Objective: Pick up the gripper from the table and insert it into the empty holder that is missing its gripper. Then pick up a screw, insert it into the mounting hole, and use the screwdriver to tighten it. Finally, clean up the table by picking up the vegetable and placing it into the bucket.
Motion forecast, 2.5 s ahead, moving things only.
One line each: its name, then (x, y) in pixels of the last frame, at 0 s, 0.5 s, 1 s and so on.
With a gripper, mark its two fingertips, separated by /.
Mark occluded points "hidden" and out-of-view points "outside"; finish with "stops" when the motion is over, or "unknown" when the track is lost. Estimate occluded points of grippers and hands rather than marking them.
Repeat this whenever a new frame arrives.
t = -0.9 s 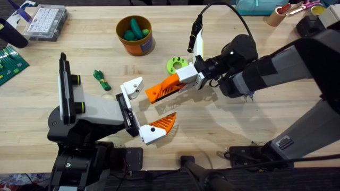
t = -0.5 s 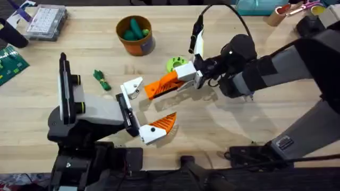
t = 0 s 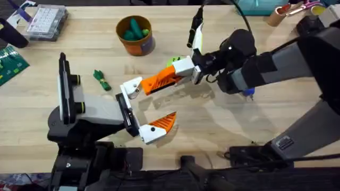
orange gripper finger: (157, 84) (156, 85) (150, 85) (144, 85) (141, 85) (139, 84)
left gripper: (176, 111)/(142, 77) (176, 111)/(141, 77) (175, 109)/(140, 77) (174, 107)/(139, 76) (174, 106)/(137, 75) (173, 105)/(136, 73)
right gripper: (154, 83)/(157, 87) (152, 84)/(156, 88) (145, 85)/(149, 89) (137, 85)/(142, 89) (136, 83)/(143, 90) (135, 81)/(144, 91)

